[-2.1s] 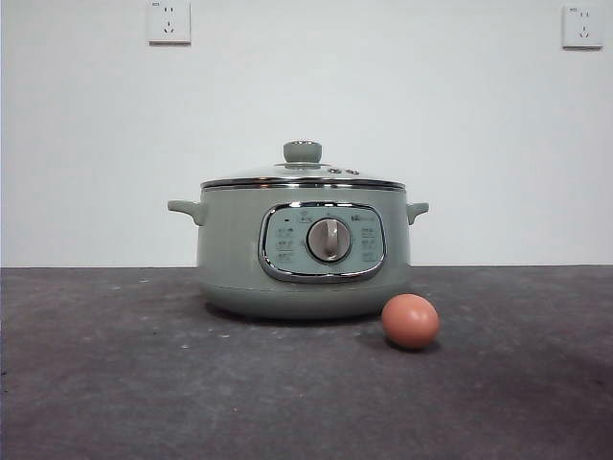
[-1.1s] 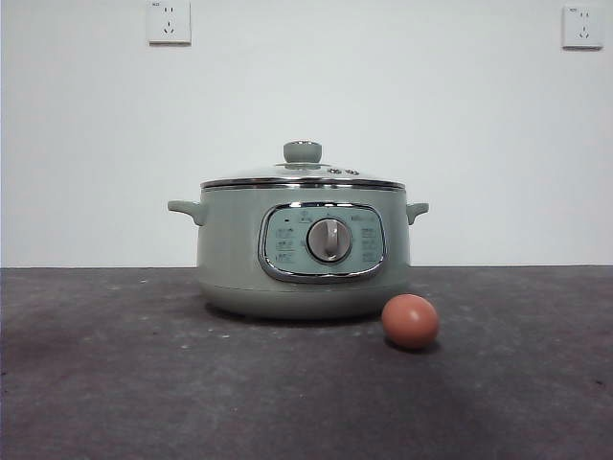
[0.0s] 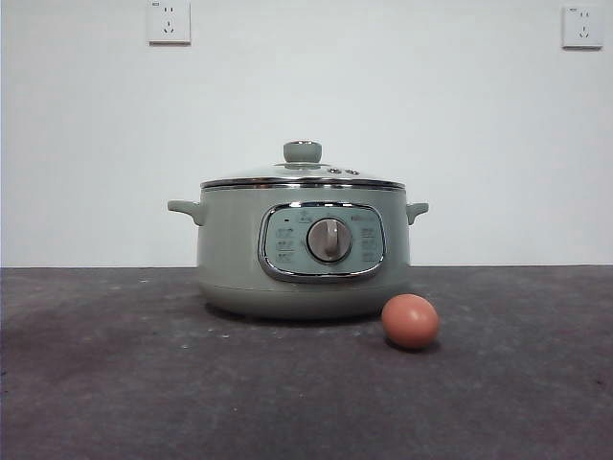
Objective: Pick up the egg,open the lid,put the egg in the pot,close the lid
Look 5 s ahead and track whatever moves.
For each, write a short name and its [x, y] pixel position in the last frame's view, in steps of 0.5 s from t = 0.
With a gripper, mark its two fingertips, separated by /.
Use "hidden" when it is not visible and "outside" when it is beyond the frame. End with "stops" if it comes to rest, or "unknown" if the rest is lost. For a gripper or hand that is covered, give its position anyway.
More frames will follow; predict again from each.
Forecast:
glass pot lid with green knob: [303, 172] [303, 172] [303, 172] [303, 172] [303, 172] [303, 172] [297, 153] [277, 84] hidden hidden hidden
left gripper: outside outside [262, 115]/[315, 96] [273, 144]/[325, 131] [286, 160]/[323, 153] [291, 160]/[319, 155] [285, 138]/[314, 133] [262, 60]/[294, 54] outside outside outside
right gripper: outside outside outside outside outside outside outside outside [484, 55]/[562, 116] [369, 255]/[455, 270] [380, 330]/[450, 328]

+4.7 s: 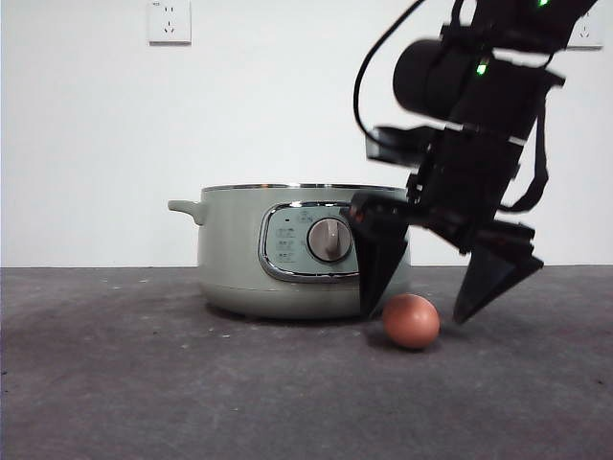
brown egg: [411, 321] [420, 317] [359, 140] [316, 82] [308, 160] hidden hidden hidden hidden hidden hidden
glass pot lid with green knob: hidden hidden hidden hidden hidden hidden hidden hidden [225, 65] [286, 94] [299, 150]
left gripper: outside outside outside outside outside outside outside outside [207, 40]/[247, 30] [269, 72]/[301, 64] [285, 136]/[315, 129]
right gripper: [366, 318]/[457, 322] [388, 333]/[444, 328] [327, 149]/[374, 159] [289, 88]/[328, 100] [288, 204]/[323, 204] [285, 244]/[330, 246] [282, 225]/[341, 230] outside outside outside outside

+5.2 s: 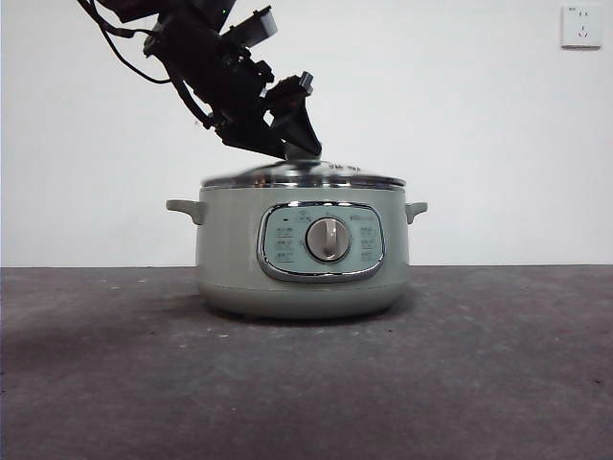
left gripper: [291, 159]/[320, 153] [290, 161]/[319, 156] [280, 153]/[321, 145] [250, 68]/[292, 51] outside outside outside outside outside outside outside

